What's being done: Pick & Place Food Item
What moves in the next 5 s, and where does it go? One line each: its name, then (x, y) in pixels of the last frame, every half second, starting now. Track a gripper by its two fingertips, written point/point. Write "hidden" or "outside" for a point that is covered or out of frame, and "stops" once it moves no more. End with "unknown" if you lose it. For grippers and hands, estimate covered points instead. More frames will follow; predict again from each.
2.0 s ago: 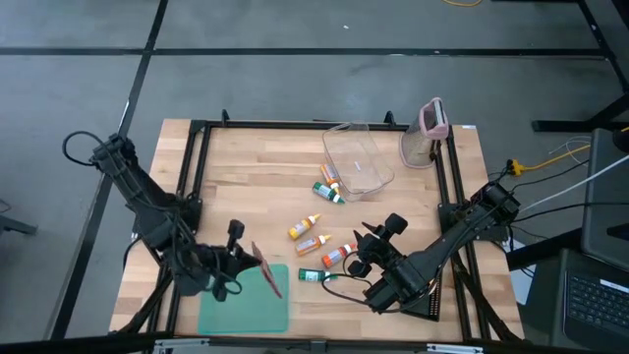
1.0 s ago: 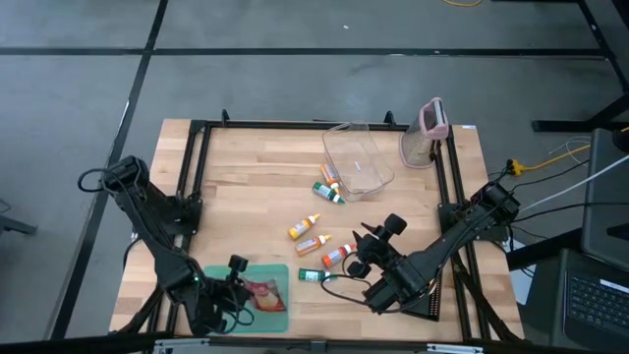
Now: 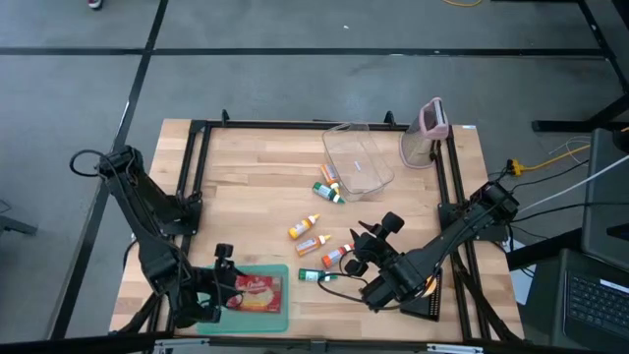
robot's left gripper: (248, 276)/(246, 289) (275, 224)/(277, 236) (298, 199)/(302, 211) (312, 207)/(314, 219) (317, 204)/(320, 216) (317, 203)/(320, 215) (317, 204)/(320, 216) (318, 204)/(320, 215) (318, 207)/(319, 219) stops
robot's right gripper: (351, 228)/(358, 220) (349, 224)/(356, 216) (349, 225)/(356, 217) (392, 256)/(398, 245) (404, 254)/(407, 243) (395, 244)/(399, 234) (388, 234)/(394, 225) (374, 247)/(381, 237) (362, 257)/(368, 245) (366, 246)/(373, 236) (338, 331)/(329, 317)

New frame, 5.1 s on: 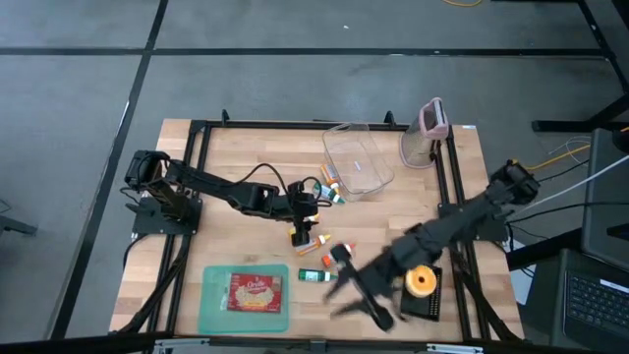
yellow glue bottle: (303, 227) (303, 227) (303, 227) (303, 227) (302, 227) (299, 227) (297, 226) (300, 223) (314, 216) (326, 198) (334, 174)
robot's left gripper: (317, 211)/(318, 223) (317, 216)/(317, 228) (320, 215)/(320, 227) (309, 204)/(311, 215) (315, 208)/(319, 218) (310, 212)/(314, 222) (307, 214)/(311, 223) (309, 214)/(311, 220) (329, 209)/(330, 216) (363, 185)/(363, 194) (367, 154)/(368, 162)
robot's right gripper: (330, 319)/(322, 306) (376, 304)/(370, 290) (411, 258)/(405, 246) (419, 253)/(413, 241) stops

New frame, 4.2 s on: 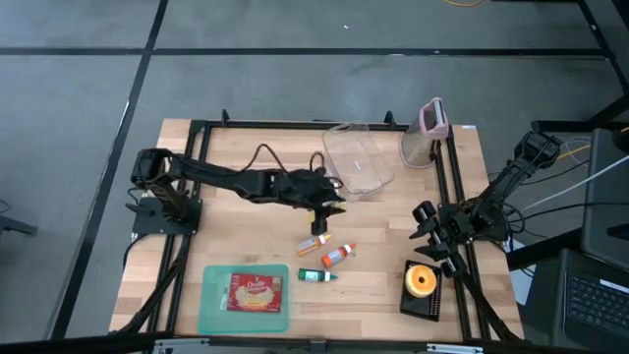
yellow glue bottle: (321, 212) (329, 188) (337, 164) (345, 140) (341, 145) (335, 141) (332, 145) (333, 148) (341, 170) (343, 175) (343, 175)
robot's left gripper: (346, 202)/(346, 209) (367, 173)/(367, 182) (361, 139)/(362, 146) (354, 127)/(356, 133) (349, 133)/(350, 139) (342, 128)/(344, 134) (340, 134)/(341, 139) (340, 137)/(342, 143) (341, 137)/(342, 145) (348, 156)/(348, 162) (337, 163)/(334, 169)

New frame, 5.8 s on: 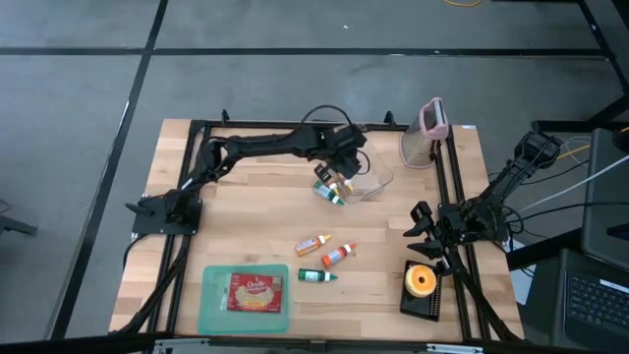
green glue bottle: (327, 193) (327, 193) (327, 193) hidden hidden (320, 200) (322, 198) hidden hidden hidden (367, 147)
robot's left gripper: (352, 158)/(348, 162) (340, 166)/(335, 172) (337, 184)/(332, 190) (339, 194)/(334, 200) (341, 198)/(337, 204) (339, 201)/(335, 207) (334, 199)/(331, 205) (333, 200)/(332, 202) (343, 199)/(342, 200) (368, 162)/(367, 163) (376, 137)/(376, 138)

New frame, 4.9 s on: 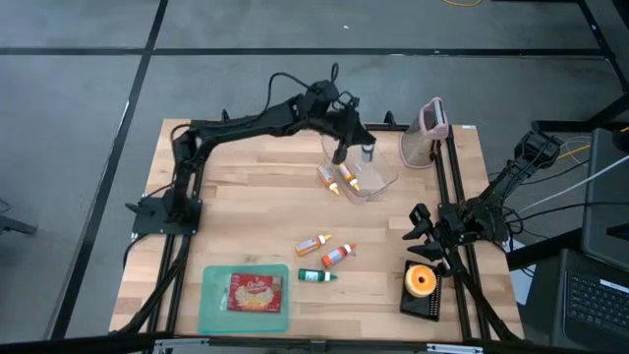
green glue bottle: (368, 148) (364, 140) (361, 134) (357, 135) (349, 138) (353, 138) (352, 138) (352, 138) (350, 140) (341, 153) (342, 153)
robot's left gripper: (375, 141)/(375, 141) (373, 130)/(373, 130) (368, 122)/(368, 122) (366, 124)/(366, 125) (358, 126)/(358, 127) (362, 125)/(362, 126) (361, 125)/(362, 125) (361, 125)/(361, 125) stops

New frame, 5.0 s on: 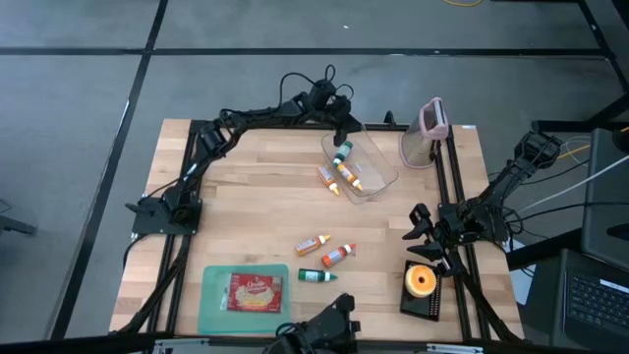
robot's left gripper: (362, 126)/(362, 130) (365, 124)/(365, 126) (377, 117)/(377, 133) (378, 104)/(381, 123) (299, 137)/(304, 161) (264, 234)/(271, 253) (301, 233)/(308, 249) (312, 229)/(317, 246) (309, 230)/(313, 246) (308, 232)/(311, 241) (336, 197)/(338, 202)
robot's right gripper: (408, 248)/(403, 238) (408, 248)/(403, 238) (408, 248)/(403, 238) (407, 249)/(402, 239) (402, 243)/(398, 233) (406, 247)/(401, 235) (395, 247)/(391, 236) stops

